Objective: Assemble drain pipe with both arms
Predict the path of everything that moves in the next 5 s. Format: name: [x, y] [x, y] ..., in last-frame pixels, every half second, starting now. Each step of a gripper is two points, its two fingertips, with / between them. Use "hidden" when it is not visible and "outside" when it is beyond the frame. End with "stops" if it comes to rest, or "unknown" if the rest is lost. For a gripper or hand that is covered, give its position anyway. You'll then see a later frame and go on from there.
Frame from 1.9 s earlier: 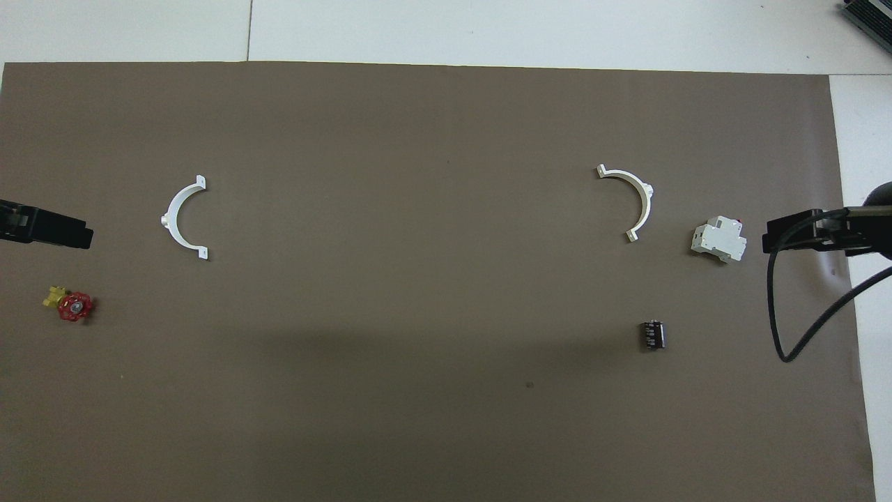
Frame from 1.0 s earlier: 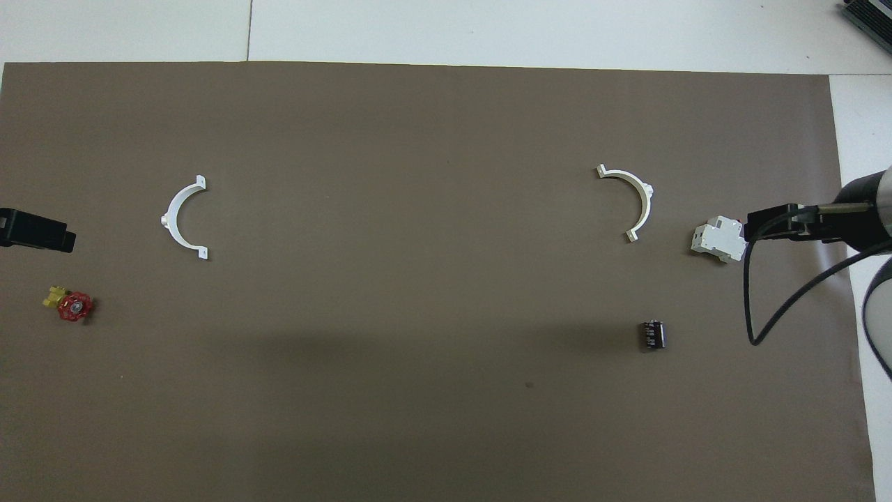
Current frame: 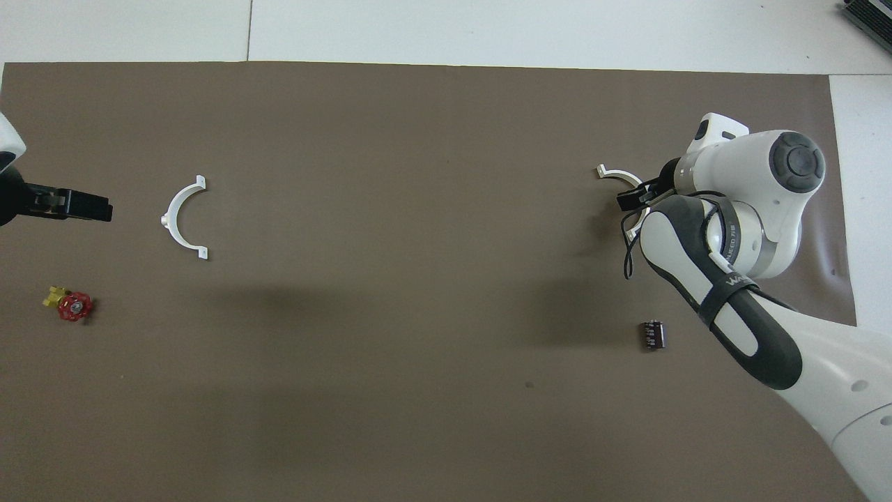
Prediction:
white half-ring pipe clamp: [184, 218] [184, 218] [184, 218] [184, 218] [184, 218] [185, 218] [194, 219] [243, 218] [298, 222] [349, 241] [372, 256]
white half-ring pipe clamp: [629, 201] [629, 201] [628, 201] [626, 210] [596, 218] [516, 235] [451, 261] [450, 266] [448, 271] stops
robot's left gripper: [102, 210]/[31, 205] [138, 196]/[80, 193] [162, 200]/[112, 198] [175, 202]/[133, 201] [179, 210]/[144, 209] [182, 217]/[153, 217] [176, 217]/[166, 217] [212, 210]/[202, 208] [293, 219]/[282, 219] [342, 240]/[331, 240] [361, 256]/[350, 257]
robot's right gripper: [669, 180]/[628, 200] [660, 186]/[632, 203] [663, 189]/[635, 206] [650, 196]/[642, 201] [642, 204]/[632, 208] [544, 237]/[533, 238] [477, 267]/[467, 266] [478, 267]/[468, 267] [477, 273]/[466, 272] [484, 276]/[459, 276] [524, 251]/[474, 246]

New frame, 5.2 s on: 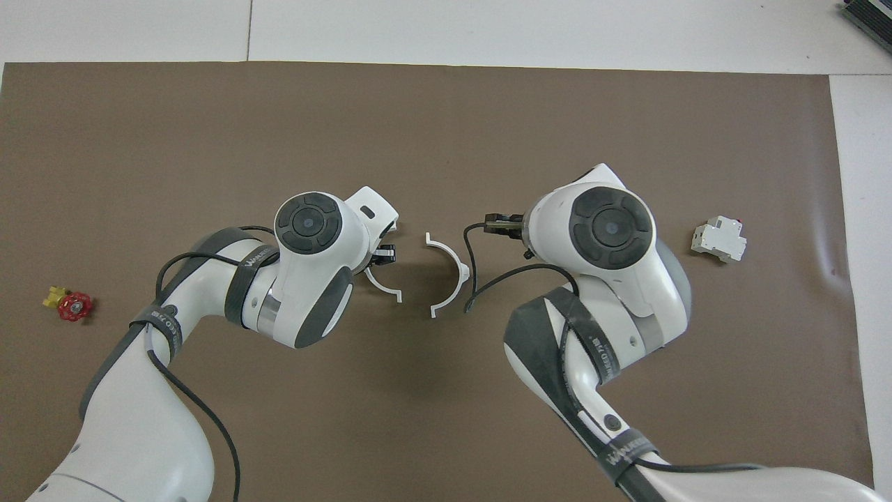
white half-ring pipe clamp: [381, 261] [390, 267] [397, 271] [402, 274] [405, 275] [407, 277] [407, 277] [404, 275] [400, 273] stops
robot's left gripper: [367, 258]/[356, 259] [376, 262]/[365, 263] [384, 269]/[373, 269] [388, 273]/[378, 274] [391, 275]/[381, 276] [394, 276]/[383, 277] [394, 276]/[383, 277] [391, 274]/[380, 275] [386, 271]/[375, 272] stops
robot's right gripper: [563, 235]/[508, 229] [684, 203]/[620, 196] [804, 216]/[728, 208] [847, 240]/[769, 231] [845, 240]/[767, 231] [852, 242]/[774, 233] [851, 242]/[773, 233] [850, 242]/[772, 233] stops

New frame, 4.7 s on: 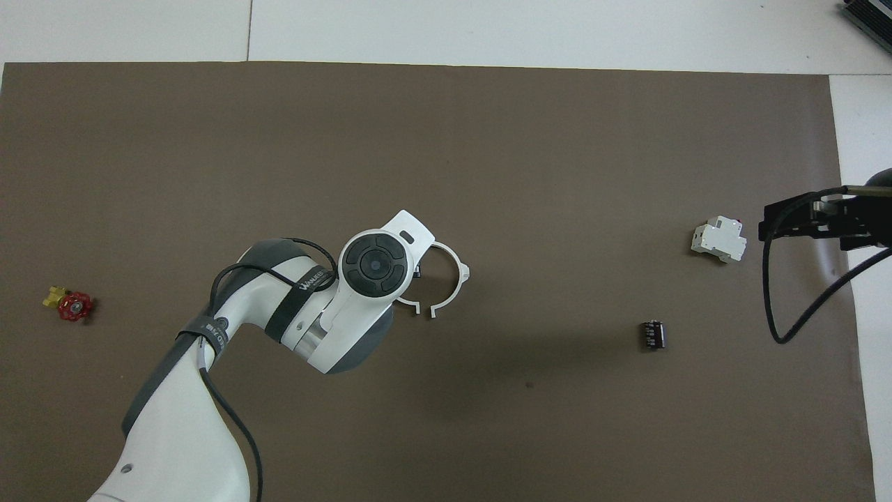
white half-ring pipe clamp: [397, 272] [397, 272] [403, 274] [407, 276] [410, 277] stops
robot's left gripper: [384, 270]/[373, 271] [385, 270]/[374, 271] [386, 271]/[375, 272] [396, 274]/[386, 275] [398, 275]/[387, 276] [400, 276]/[390, 277] [402, 275]/[391, 276] [405, 272]/[395, 273] [422, 269]/[382, 272] [423, 254]/[374, 259] [367, 244]/[313, 246]

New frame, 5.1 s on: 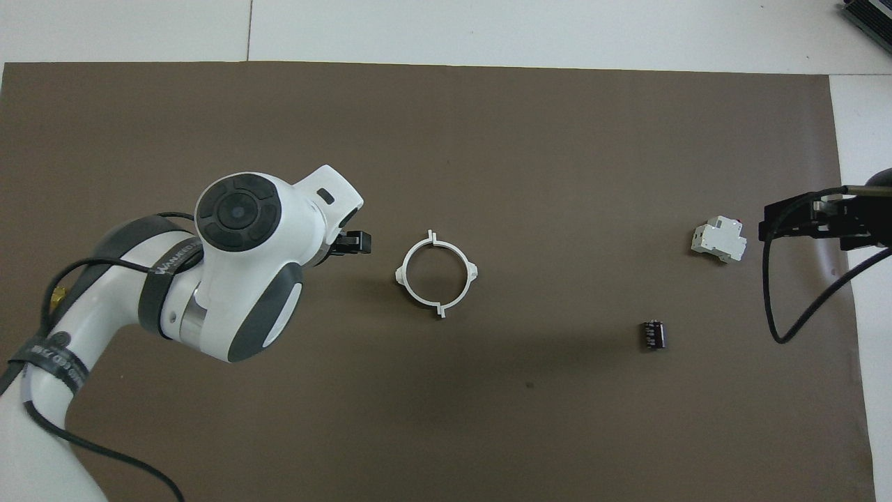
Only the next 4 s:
robot's left gripper: [350, 244]/[295, 245] [239, 234]/[178, 227] [134, 243]/[63, 240] [53, 224]/outside [87, 238]/[6, 235] [78, 235]/outside [75, 235]/outside [66, 236]/outside [65, 249]/outside

